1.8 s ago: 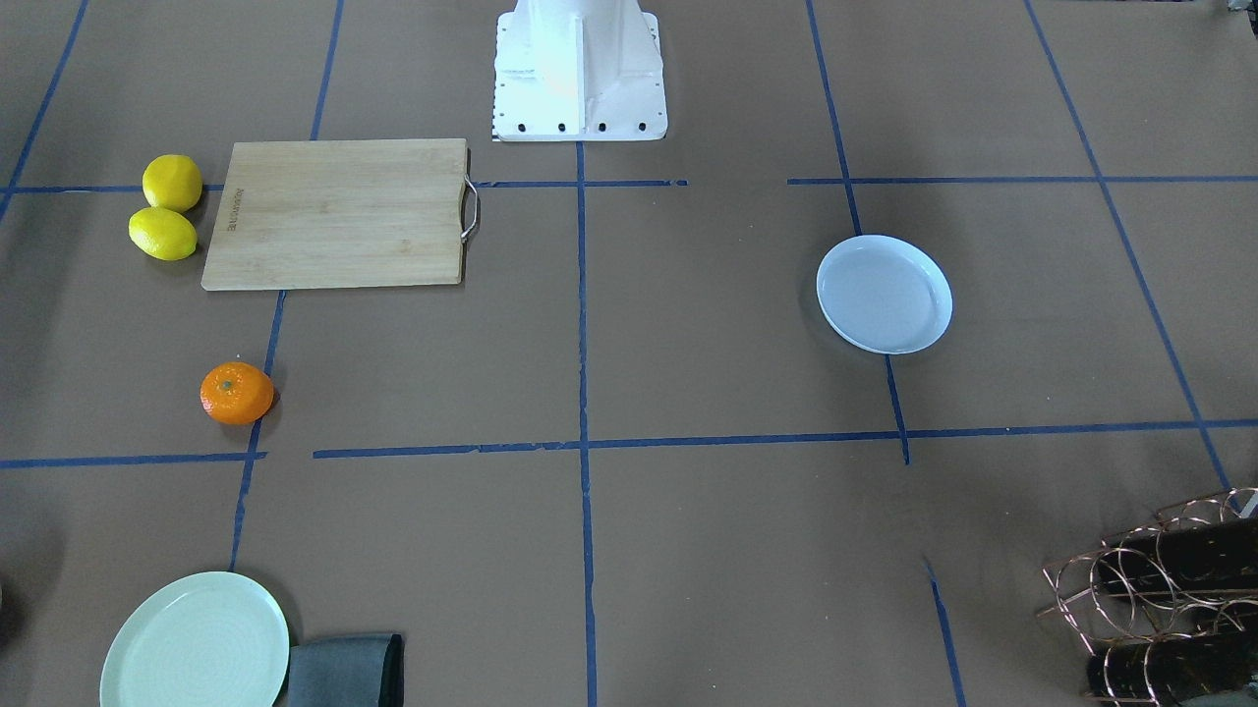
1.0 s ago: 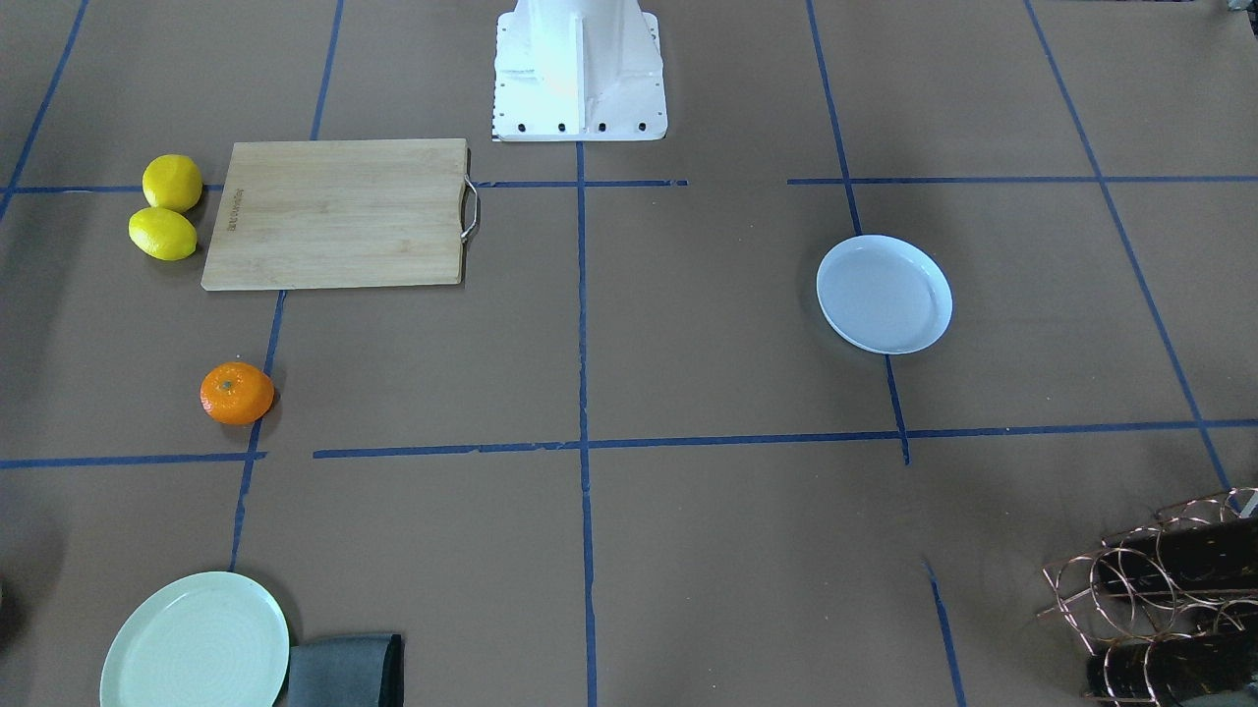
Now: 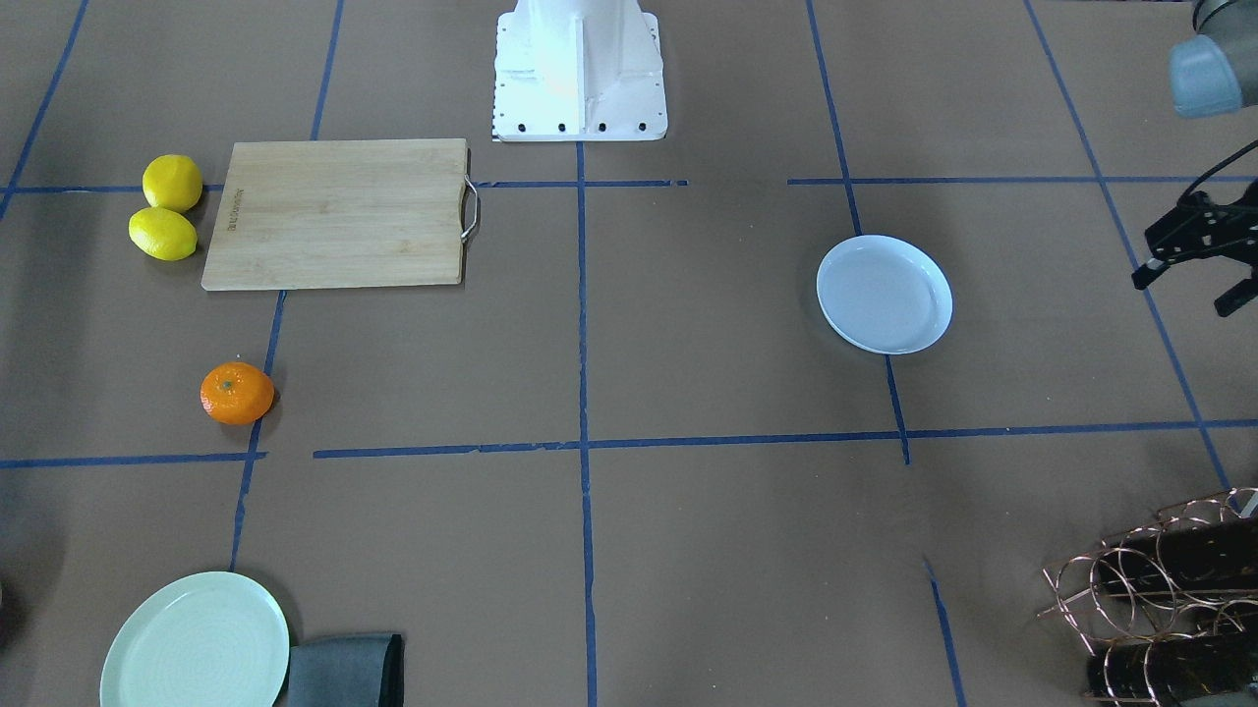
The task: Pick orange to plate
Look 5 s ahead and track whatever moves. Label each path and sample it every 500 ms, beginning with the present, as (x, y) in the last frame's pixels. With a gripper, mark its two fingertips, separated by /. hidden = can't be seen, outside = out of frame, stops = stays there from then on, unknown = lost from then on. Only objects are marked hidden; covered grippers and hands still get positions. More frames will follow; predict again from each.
light blue plate: (884, 295) (884, 295) (884, 295) (884, 295) (879, 296) (800, 322) (722, 348) (671, 366) (643, 378) (615, 390) (600, 397)
robot's left gripper: (1217, 311)/(1141, 285) (1042, 291)/(983, 281) (967, 286)/(921, 284) (952, 294)/(915, 294) (931, 297)/(929, 297) (900, 295)/(899, 295) (781, 342)/(780, 342) (679, 376)/(676, 377) (688, 370)/(642, 372) (821, 362)/(749, 353) (1131, 353)/(1039, 331)

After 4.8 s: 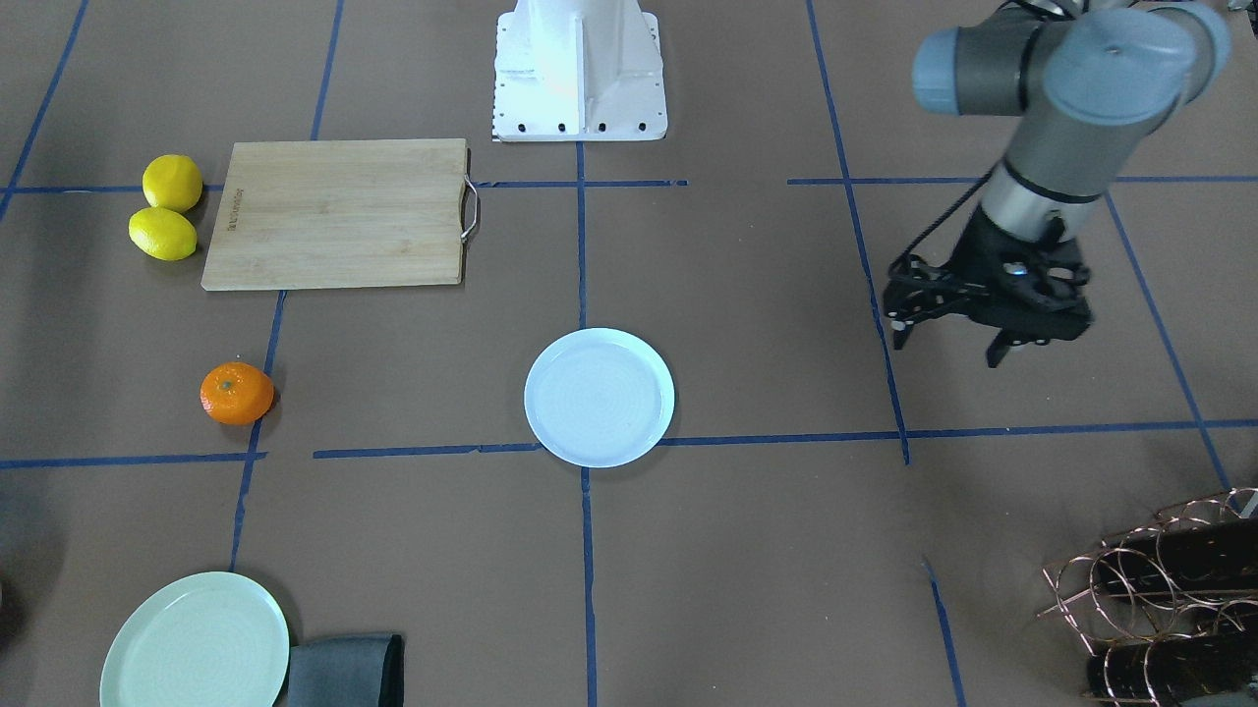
orange: (236, 393) (236, 393) (236, 393) (236, 393) (236, 393) (236, 393) (236, 393) (252, 393) (273, 393) (370, 387) (524, 377)
robot's left gripper: (977, 362)/(893, 345) outside/(1197, 292) outside outside stops
robot's right gripper: outside outside (7, 315)/outside (120, 367)/(23, 395) (231, 390)/(145, 414) (260, 398)/(179, 418) (265, 399)/(187, 418) (278, 393)/(202, 412) (288, 394)/(227, 411) (410, 387)/(348, 399) (591, 381)/(531, 385)

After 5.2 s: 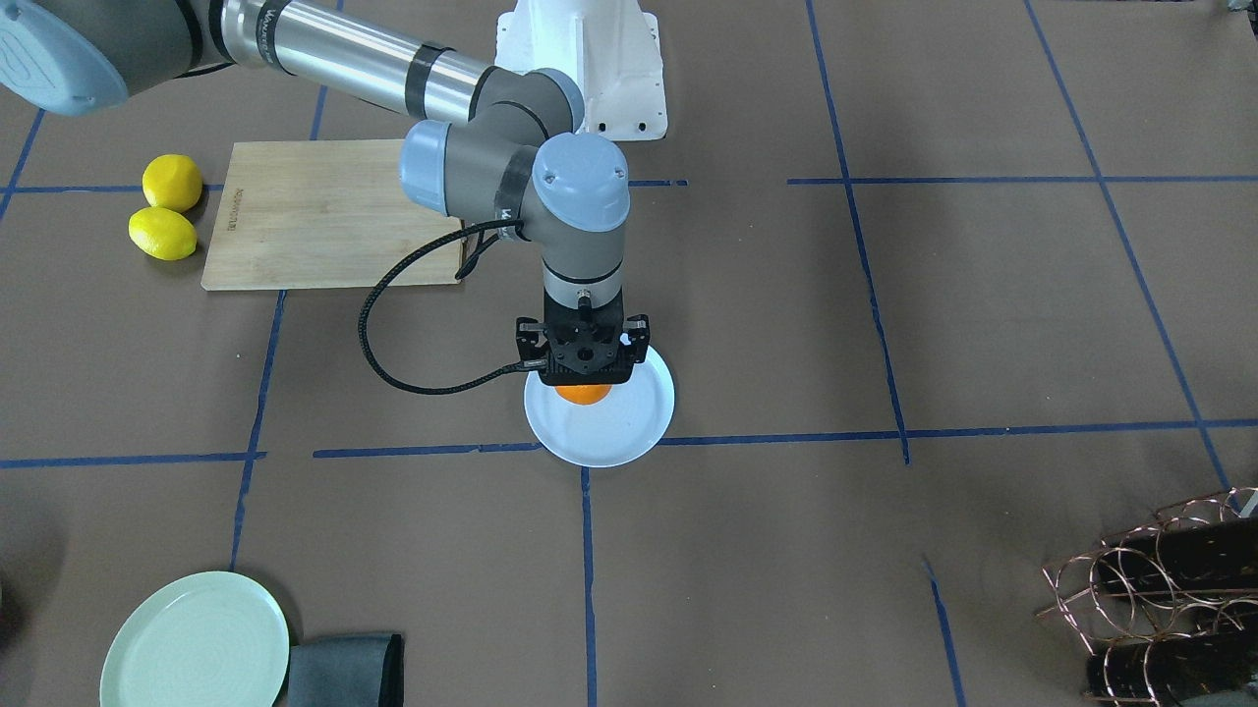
robot's right gripper: (614, 379)/(555, 382) (627, 387)/(571, 386) (633, 389)/(563, 387) (605, 403)/(524, 405) (306, 374)/(201, 396) outside outside outside outside stops

